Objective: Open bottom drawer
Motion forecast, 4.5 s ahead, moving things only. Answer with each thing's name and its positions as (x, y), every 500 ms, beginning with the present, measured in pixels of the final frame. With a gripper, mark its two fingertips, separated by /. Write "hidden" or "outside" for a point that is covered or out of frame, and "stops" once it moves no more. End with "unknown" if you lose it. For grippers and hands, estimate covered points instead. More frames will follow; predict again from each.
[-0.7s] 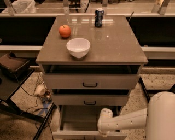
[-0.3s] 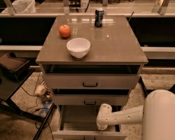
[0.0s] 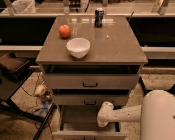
gray drawer with black handle: (89, 121) (89, 121) (89, 121) (89, 121) (89, 124) (89, 126) (89, 128) (89, 130) stops
robot gripper: (100, 126)/(104, 126) (100, 126)/(104, 127) (100, 128)/(104, 128) (102, 131)/(106, 131) (104, 135)/(108, 136) (105, 139)/(109, 139) stops

